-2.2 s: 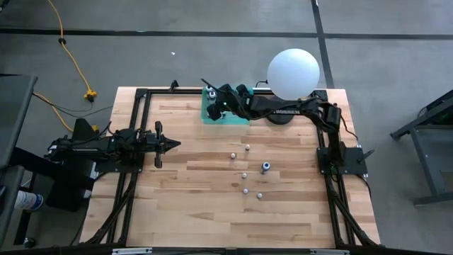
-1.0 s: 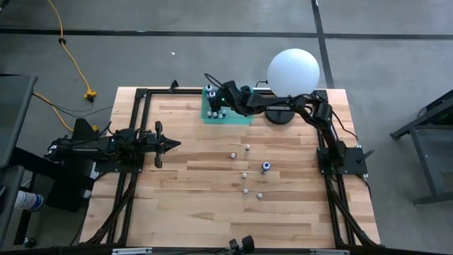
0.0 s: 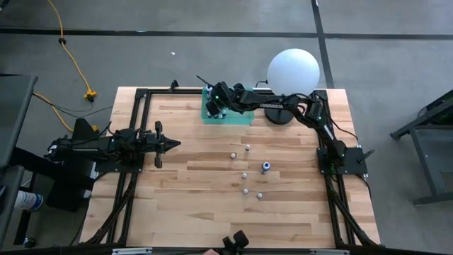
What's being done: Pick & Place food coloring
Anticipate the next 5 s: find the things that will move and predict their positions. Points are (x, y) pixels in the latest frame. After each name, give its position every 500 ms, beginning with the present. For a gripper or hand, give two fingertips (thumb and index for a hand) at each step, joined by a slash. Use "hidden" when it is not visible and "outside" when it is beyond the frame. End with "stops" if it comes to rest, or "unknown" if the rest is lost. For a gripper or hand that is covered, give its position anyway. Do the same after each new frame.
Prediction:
robot's right gripper: (219, 96)/(223, 94) (218, 97)/(222, 94) (218, 97)/(225, 93) (217, 94)/(226, 87) (218, 103)/(224, 93) (232, 130)/(236, 117) (261, 154)/(264, 142) (276, 168)/(278, 156) (270, 171)/(269, 159) (267, 173)/(265, 161) (266, 171)/(265, 163)

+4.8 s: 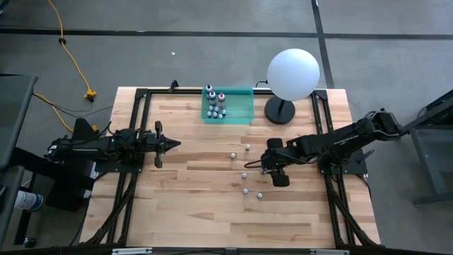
blue food coloring bottle: (265, 168) (265, 169) (257, 161) (239, 140) (228, 115) hidden hidden hidden hidden hidden hidden
hand on the left: outside outside outside outside outside outside (228, 254)/(224, 251) (228, 254)/(237, 251) stops
hand on the right: outside outside outside outside outside outside outside (244, 254)/(255, 249) (239, 254)/(254, 248) (235, 253)/(253, 247) (235, 253)/(255, 243)
robot's right gripper: (266, 173)/(265, 161) (265, 169)/(265, 165) (259, 162)/(259, 157) (241, 140)/(241, 135) (228, 123)/(230, 119) (230, 106)/(232, 102) (230, 104)/(233, 100) (229, 99)/(231, 96) (228, 96)/(231, 92) stops

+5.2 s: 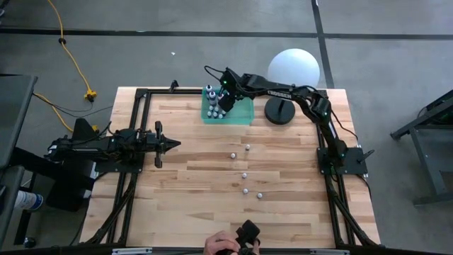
robot's right gripper: (228, 97)/(234, 91) (225, 91)/(233, 83) (224, 105)/(228, 95) (247, 127)/(247, 115) (252, 148)/(251, 137) (254, 148)/(255, 137) (251, 152)/(251, 142) (249, 151)/(248, 145) stops

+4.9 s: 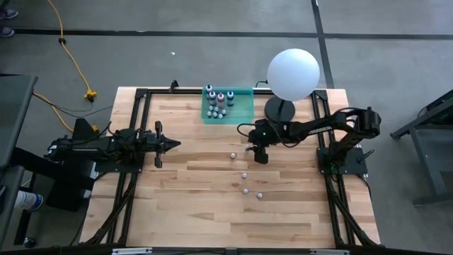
small white-capped bottle: (247, 147) (247, 147) (247, 147) (240, 139) hidden hidden hidden hidden hidden hidden hidden
robot's right gripper: (247, 149)/(247, 142) (247, 148)/(247, 145) (247, 147)/(247, 145) (241, 142)/(241, 141) (231, 116)/(232, 114) (227, 106)/(228, 105) (231, 104)/(232, 103) (231, 104)/(232, 103) (229, 108)/(231, 107) stops

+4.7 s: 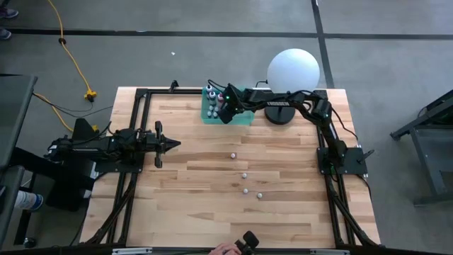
robot's right gripper: (228, 110)/(231, 107) (228, 109)/(233, 105) (227, 107)/(233, 101) (223, 125)/(225, 117) (237, 148)/(235, 139) (236, 156)/(235, 147) (234, 161)/(233, 153) (233, 160)/(232, 152) (233, 159)/(232, 154) (233, 158)/(233, 156) (233, 153)/(233, 151)

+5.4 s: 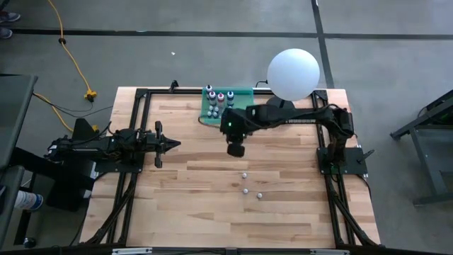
robot's right gripper: (229, 139)/(229, 137) (231, 112)/(232, 110) (236, 108)/(237, 106) (235, 109)/(236, 107) (236, 107)/(237, 106) (235, 106)/(237, 104) (234, 107)/(236, 105) (234, 109)/(235, 108) (233, 109)/(235, 107) (232, 110)/(237, 105) (231, 109)/(236, 103)

